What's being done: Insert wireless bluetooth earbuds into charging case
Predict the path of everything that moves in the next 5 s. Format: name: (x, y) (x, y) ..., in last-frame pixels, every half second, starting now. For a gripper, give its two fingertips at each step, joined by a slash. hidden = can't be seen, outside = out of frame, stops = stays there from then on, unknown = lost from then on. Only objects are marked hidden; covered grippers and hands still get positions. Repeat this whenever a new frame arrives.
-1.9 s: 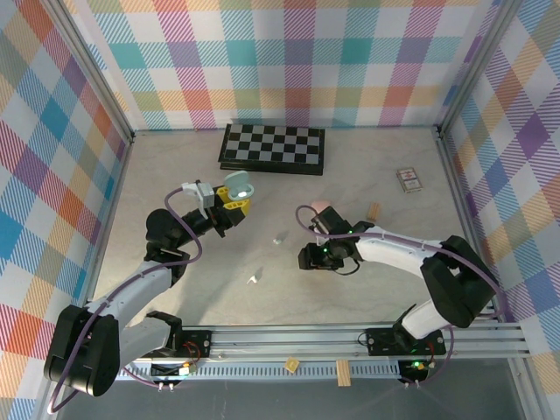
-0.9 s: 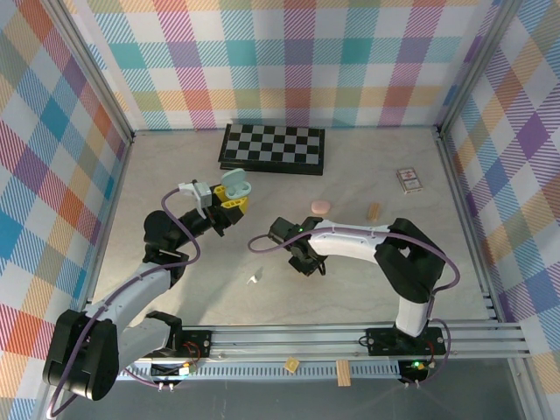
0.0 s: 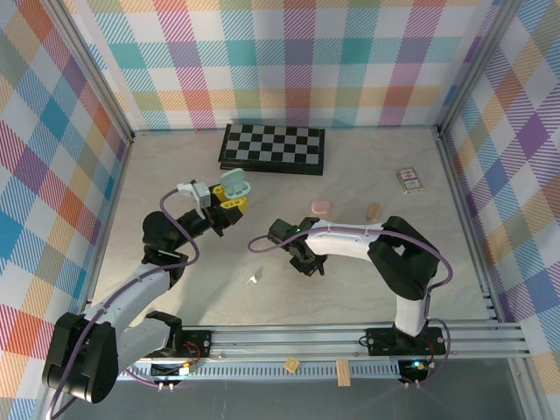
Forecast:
mint green charging case: (235, 185) (235, 186) (241, 191) (248, 199) (266, 207) (280, 210) (289, 209) (295, 208) (294, 205) (292, 202) (281, 200)
mint green earbud: hidden hidden (305, 236) (304, 235) (304, 220) (302, 211) (298, 212) (295, 212) (295, 211) (296, 209) (286, 207)
robot's left gripper: (240, 186)/(246, 196) (240, 188)/(246, 197) (246, 193)/(251, 203) (251, 200)/(257, 210) (271, 210)/(276, 220) (288, 207)/(294, 217) (301, 209)/(307, 220) (302, 208)/(308, 219) (303, 209)/(309, 220) (302, 205)/(309, 215) (267, 195)/(275, 203)
robot's right gripper: (314, 259)/(317, 256) (316, 245)/(321, 244) (309, 230)/(312, 232) (303, 226)/(305, 229) (308, 212)/(310, 214) (299, 200)/(301, 202) (295, 204)/(297, 205) (297, 203)/(299, 204) (297, 204)/(303, 206) (302, 203)/(312, 204) (312, 206)/(326, 207)

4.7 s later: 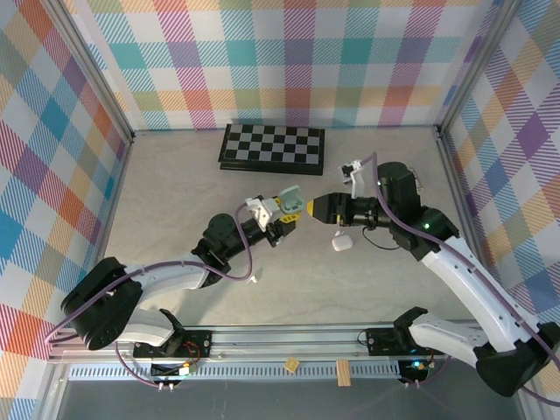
mint green charging case: (291, 200) (274, 200) (257, 199) (255, 199) (256, 200) (257, 201) (257, 201) (258, 201) (258, 201) (259, 202) (266, 207)
mint green earbud: (296, 208) (279, 206) (263, 204) (261, 204) (263, 205) (263, 205) (264, 206) (264, 206) (264, 206) (266, 207) (272, 212)
mint green earbud: (277, 241) (277, 241) (277, 241) (276, 241) (278, 243) (294, 251) (306, 269) (303, 269) (302, 269) (304, 266) hidden
robot's left gripper: (293, 201)/(300, 210) (255, 195)/(264, 203) (254, 198)/(263, 207) (258, 200)/(266, 209) (258, 201)/(266, 209) (258, 201)/(266, 210) (259, 202)/(267, 211) (259, 202)/(267, 211) (260, 203)/(267, 211) (260, 203)/(268, 211) (268, 207)/(274, 216)
robot's right gripper: (310, 202)/(321, 202) (306, 214)/(320, 217) (287, 240)/(296, 243) (275, 236)/(283, 239) (277, 235)/(280, 236) (298, 247)/(302, 247) (304, 261)/(313, 260) (303, 262)/(309, 262) (301, 262)/(307, 262) (302, 261)/(307, 261) (302, 237)/(307, 236)

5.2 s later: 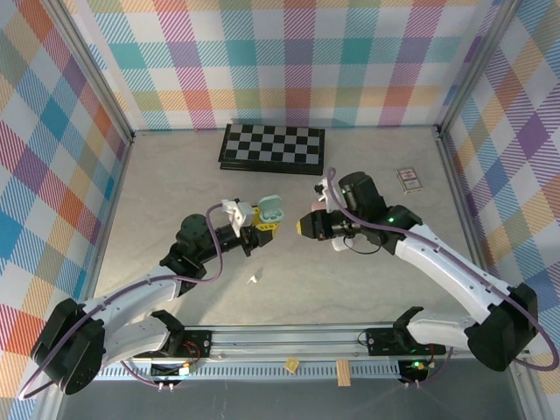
mint green charging case: (270, 209) (279, 214) (281, 219) (281, 218) (281, 217) (281, 217) (281, 219) (282, 220) (282, 211) (281, 206) (296, 200)
mint green earbud: (277, 215) (283, 222) (285, 227) (285, 226) (285, 224) (286, 224) (286, 223) hidden hidden hidden hidden
mint green earbud: hidden (290, 226) (288, 224) (283, 224) (278, 223) (276, 223) (276, 222) hidden hidden hidden hidden
robot's left gripper: (272, 211)/(278, 221) (282, 217)/(285, 228) (283, 222)/(286, 233) (284, 223)/(287, 234) (284, 221)/(286, 232) (284, 218)/(287, 229) (285, 219)/(287, 230) (285, 219)/(287, 230) (286, 207)/(289, 218) (286, 203)/(289, 214) (275, 204)/(286, 237)
robot's right gripper: (300, 223)/(304, 223) (293, 219)/(296, 217) (292, 218)/(295, 217) (291, 217)/(294, 216) (290, 217)/(296, 215) (294, 204)/(306, 200) (288, 194)/(304, 191) (296, 200)/(310, 200) (288, 203)/(294, 210) (285, 199)/(287, 203) (302, 195)/(306, 198)

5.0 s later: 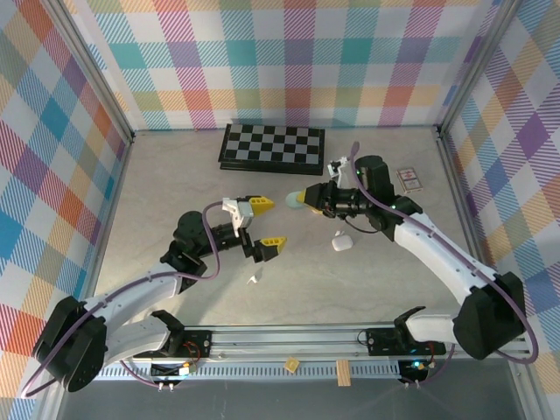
mint green charging case: (296, 200) (291, 210) (273, 208) stops
white charging case: (342, 243) (342, 243) (342, 243) (342, 243) (342, 243) (340, 243) (335, 242) (332, 242) hidden hidden (297, 237)
robot's left gripper: (275, 204)/(287, 237) (261, 220)/(276, 248) (259, 220)/(275, 248) (259, 221)/(276, 247) (267, 221)/(283, 246) (269, 218)/(285, 244) (266, 216)/(283, 242) (266, 217)/(283, 242) (262, 216)/(281, 238) (261, 221)/(281, 223) (284, 235)/(294, 231)
robot's right gripper: (302, 195)/(306, 198) (295, 204)/(300, 206) (274, 201)/(282, 203) (295, 193)/(313, 195) (343, 227)/(362, 237) (337, 236)/(353, 246) (331, 228)/(348, 234) (329, 237)/(346, 238) (331, 240)/(343, 239) (304, 240)/(314, 232) (296, 243)/(304, 233)

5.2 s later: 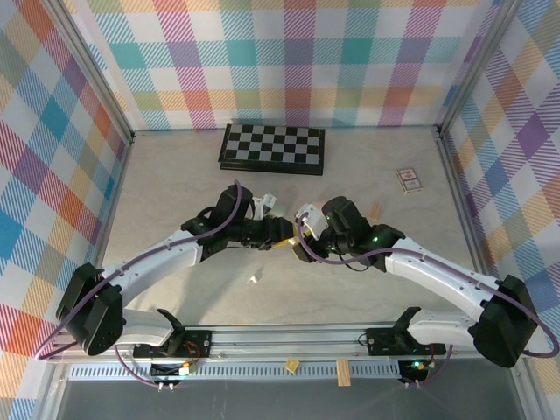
white charging case: (297, 237) (299, 234) (299, 217) (299, 215) (299, 220) (296, 230) (292, 240) (288, 248) (283, 254) (277, 253) (269, 249)
robot's left gripper: (292, 238)/(299, 235) (295, 234)/(297, 234) (292, 218)/(292, 219) (291, 216)/(291, 218) (284, 222)/(288, 242) (291, 241)/(292, 251) (291, 243)/(292, 246) (286, 256)/(286, 261) (283, 260)/(283, 265) (276, 259)/(277, 263) (258, 244)/(260, 248)
robot's right gripper: (296, 243)/(304, 233) (296, 244)/(310, 226) (307, 219)/(313, 207) (307, 211)/(307, 209) (309, 215)/(310, 212) (299, 233)/(300, 229) (298, 231)/(303, 219) (310, 202)/(326, 189) (324, 210)/(343, 210) (306, 223)/(322, 223) (259, 257)/(271, 256)

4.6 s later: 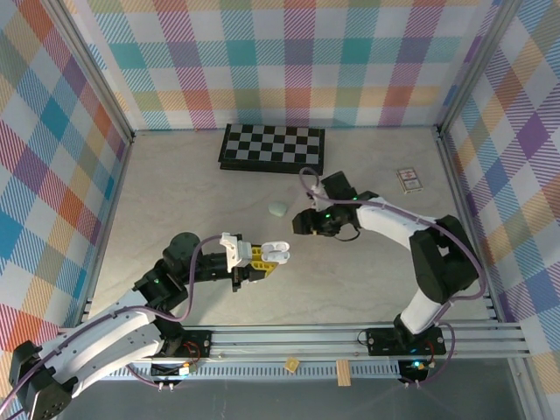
white charging case: (276, 253) (268, 247) (259, 242) (256, 239) (260, 240) (264, 240) (271, 238) (280, 234) (282, 231) (282, 227) (282, 224)
white earbud: (252, 280) (252, 280) (252, 280) (258, 272) (273, 252) (288, 232) (293, 223) (292, 221) (289, 220) (286, 221) (282, 224)
robot's left gripper: (275, 258)/(276, 263) (255, 242)/(257, 247) (255, 244)/(257, 248) (255, 244)/(257, 248) (256, 245)/(258, 250) (261, 246)/(263, 250) (273, 245)/(275, 249) (281, 240)/(283, 244) (282, 239)/(284, 243) (285, 232)/(287, 236) (287, 233)/(289, 236)
robot's right gripper: (296, 228)/(311, 228) (255, 262)/(266, 261) (249, 269)/(258, 269) (249, 275)/(257, 274) (252, 275)/(256, 275) (283, 239)/(287, 238) (311, 207)/(316, 205) (297, 217)/(301, 213) (295, 215)/(299, 211) (290, 218)/(294, 213) (285, 221)/(289, 217)

